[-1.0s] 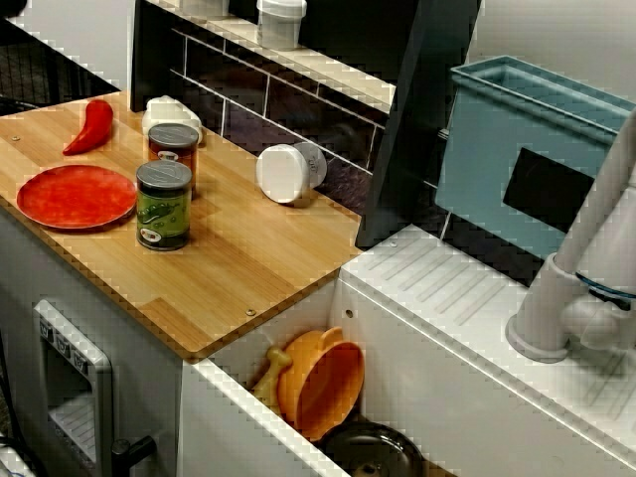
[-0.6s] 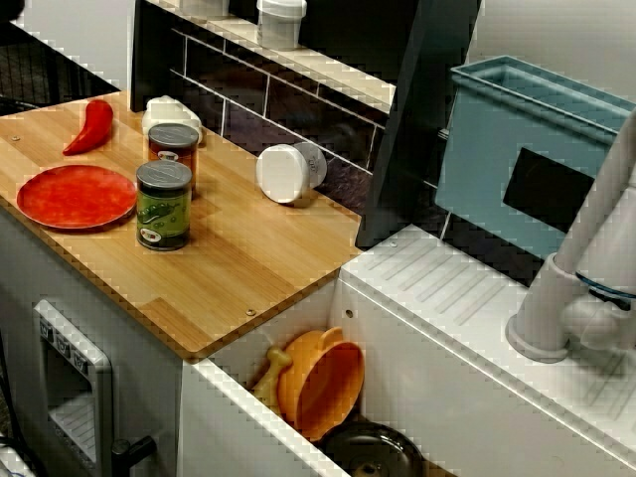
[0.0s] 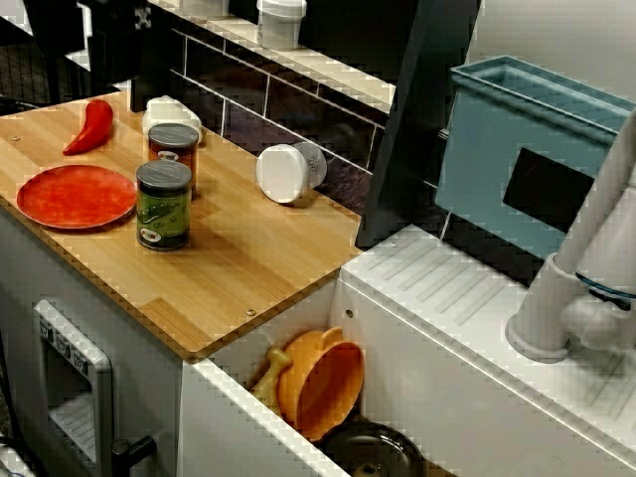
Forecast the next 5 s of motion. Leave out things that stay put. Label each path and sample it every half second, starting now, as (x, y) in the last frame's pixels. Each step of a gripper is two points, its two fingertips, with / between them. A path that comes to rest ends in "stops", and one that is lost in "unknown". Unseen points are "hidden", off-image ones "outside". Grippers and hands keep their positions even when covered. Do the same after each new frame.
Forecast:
green-labelled can: (164, 205) (164, 205) (164, 205) (164, 205) (164, 205) (164, 205) (164, 205) (167, 204) (169, 203) (171, 202) (178, 198)
black robot gripper: (63, 54)/(112, 81) (89, 89)/(136, 113) (104, 128)/(151, 147) (121, 154)/(169, 171) (131, 164)/(178, 182) (132, 167)/(179, 185) (133, 172)/(180, 189) (136, 174)/(183, 191) (138, 173)/(185, 190) (140, 173)/(187, 190) (148, 170)/(193, 186)

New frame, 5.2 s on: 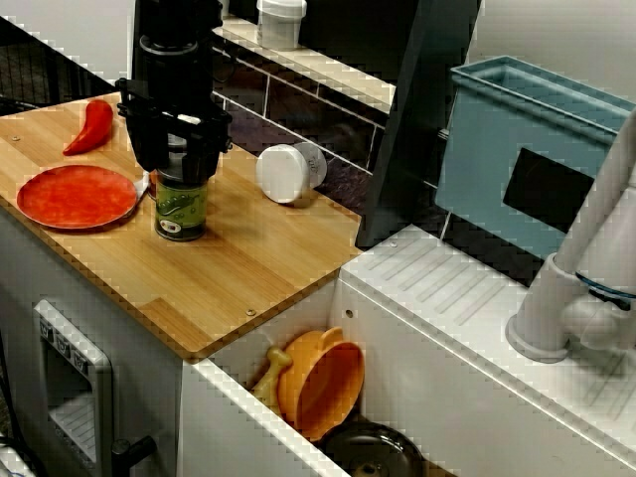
green-labelled can: (181, 196) (180, 198) (180, 204) (180, 207) (180, 207) (180, 207) (180, 207) (180, 207) (182, 208) (207, 215) (223, 220)
black robot gripper: (152, 169)/(196, 184) (151, 171)/(193, 184) (148, 159)/(193, 170) (143, 141)/(189, 149) (124, 134)/(168, 144) (103, 130)/(144, 144) (85, 136)/(125, 152) (88, 160)/(126, 179) (105, 178)/(142, 196) (130, 182)/(169, 196) (144, 184)/(185, 197)

